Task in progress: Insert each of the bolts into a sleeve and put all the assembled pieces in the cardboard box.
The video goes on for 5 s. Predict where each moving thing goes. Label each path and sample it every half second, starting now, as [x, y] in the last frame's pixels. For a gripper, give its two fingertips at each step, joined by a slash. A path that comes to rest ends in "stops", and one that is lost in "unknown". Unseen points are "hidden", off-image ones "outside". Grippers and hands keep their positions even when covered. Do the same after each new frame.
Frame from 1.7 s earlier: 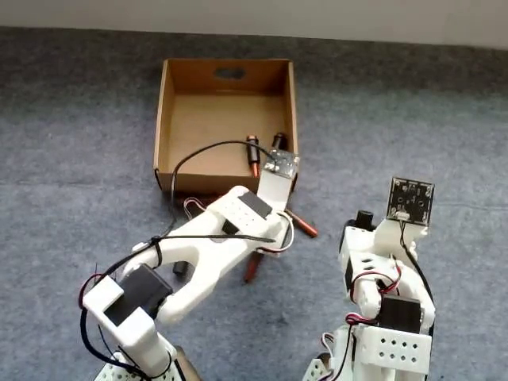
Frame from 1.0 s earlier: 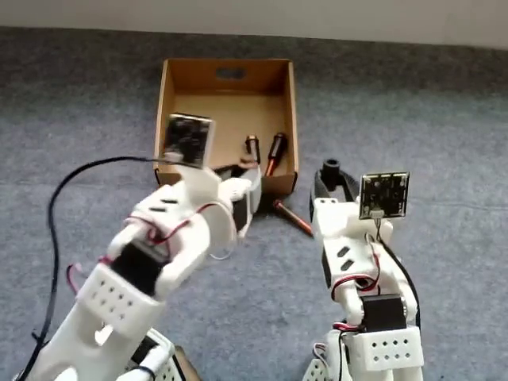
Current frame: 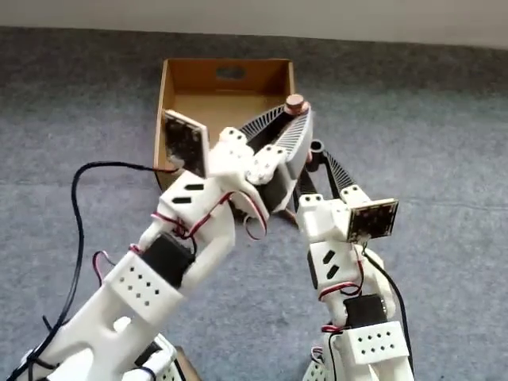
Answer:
copper bolt: [302, 129] [306, 125] [309, 122] [313, 122] [316, 123] [316, 126] [316, 132] [315, 140] [313, 149] [313, 158] [313, 160]
left gripper: [287, 109]/[309, 109] [296, 105]/[318, 106] [302, 101]/[325, 103] [307, 100]/[330, 103] [311, 100]/[332, 104] [312, 105]/[333, 109] [312, 110]/[332, 115] [311, 120]/[331, 124] [309, 131]/[328, 136] [300, 141]/[319, 147] [276, 153]/[293, 160]

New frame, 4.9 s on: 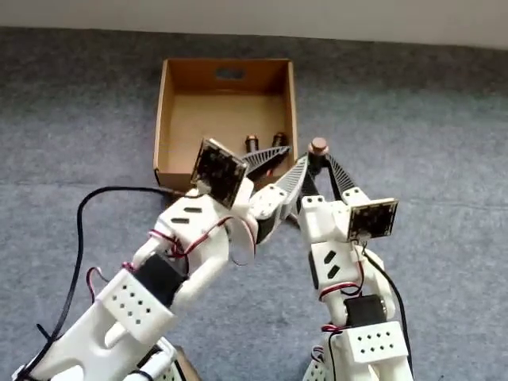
copper bolt: [314, 165] [313, 139] [312, 112] [285, 106] [240, 113] [238, 133] [238, 138] hidden hidden hidden hidden
black sleeve: [315, 160] [314, 134] [313, 107] [285, 101] [240, 107] hidden hidden hidden hidden hidden hidden
left gripper: [290, 148]/[308, 156] [221, 172]/[235, 175] [152, 195]/[161, 195] [125, 206]/[133, 205] stops
right gripper: [306, 158]/[328, 156] [305, 134]/[326, 133] [303, 110]/[325, 109] [276, 105]/[296, 104] [232, 112]/[250, 110] [228, 131]/[246, 129] [228, 137]/[246, 134] [234, 143]/[253, 141] [240, 150]/[259, 147] [250, 152]/[272, 148] [250, 131]/[275, 127]

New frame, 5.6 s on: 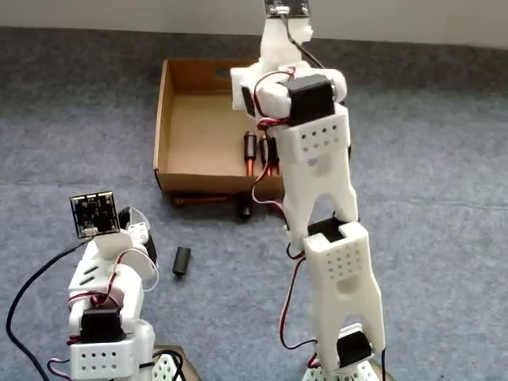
black sleeve: [245, 206] [245, 206] hidden hidden hidden hidden hidden hidden hidden [342, 206] [371, 207]
left gripper: [126, 208]/[134, 207] [127, 209]/[135, 208] [127, 210]/[135, 209] [127, 210]/[135, 209] [127, 210]/[135, 209] [127, 210]/[135, 209] [127, 210]/[135, 209] [127, 210]/[135, 209] [127, 210]/[135, 209] [113, 200]/[134, 198] [180, 184]/[204, 190]
right gripper: [265, 106]/[294, 102] [266, 138]/[294, 133] [252, 188]/[278, 181] [237, 214]/[260, 206] [236, 211]/[255, 204] [248, 229]/[264, 222] [268, 269]/[283, 261] [268, 268]/[283, 260] [275, 253]/[292, 246] [333, 206]/[352, 206] [360, 202]/[382, 206]

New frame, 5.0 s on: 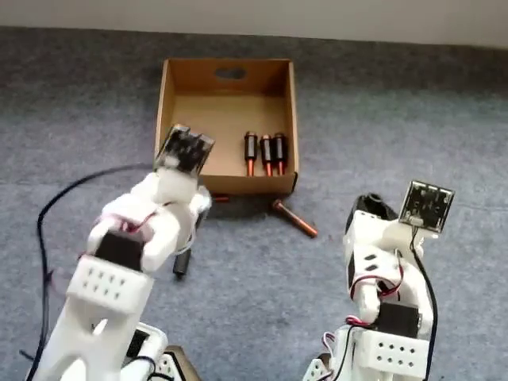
copper bolt: [294, 218] [294, 218] [294, 218] [294, 218] [294, 218] [294, 219] [283, 224] [238, 240] [211, 251] stops
left gripper: [180, 184]/[204, 190] [226, 205]/[252, 204] [260, 217]/[286, 207] [268, 217]/[291, 203] [271, 220]/[290, 204] [273, 220]/[288, 205] [269, 217]/[277, 211] [238, 226]/[247, 228] [220, 233]/[229, 241] stops

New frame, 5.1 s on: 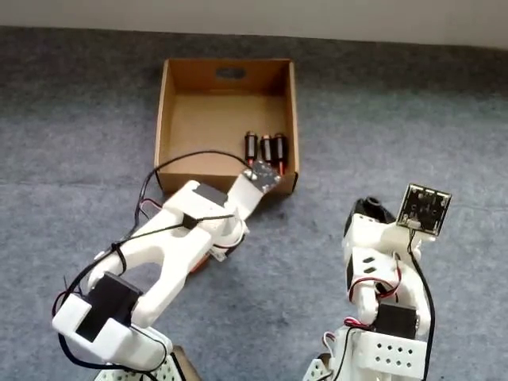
copper bolt: [211, 253] [202, 260] [237, 167] [248, 127] [280, 130] [308, 139] [317, 141] [326, 143] [331, 144] stops
black sleeve: [370, 210] [364, 201] [336, 170] [330, 171] [328, 171] [324, 172] hidden hidden hidden hidden hidden
left gripper: [221, 237]/[230, 244] [213, 233]/[225, 240] [232, 149]/[250, 153] [239, 109]/[263, 109] [272, 112]/[296, 112] [302, 121]/[324, 125] [313, 123]/[334, 128] [324, 125]/[344, 131] [329, 127]/[349, 134] stops
right gripper: [360, 204]/[381, 209] [352, 195]/[375, 200] [325, 165]/[348, 167] [320, 166]/[343, 167] [318, 167]/[340, 167] stops

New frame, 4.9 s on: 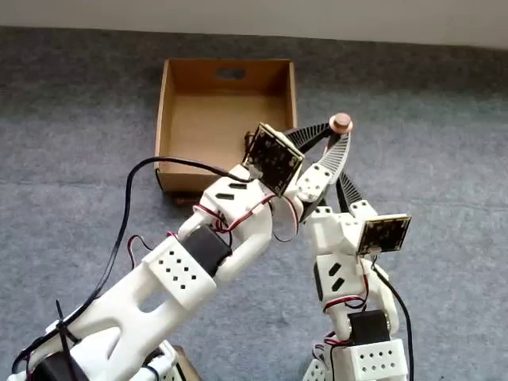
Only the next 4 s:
copper bolt: [333, 144] [332, 147] [330, 147] [327, 151] [324, 158] [321, 165] [318, 172] [320, 174] [321, 176]
left gripper: [330, 127]/[349, 134] [330, 130]/[349, 137] [326, 131]/[345, 137] [322, 134]/[341, 141] [319, 142]/[338, 148] [316, 150]/[334, 156] [313, 156]/[331, 162] [307, 157]/[326, 165] [302, 157]/[321, 167]

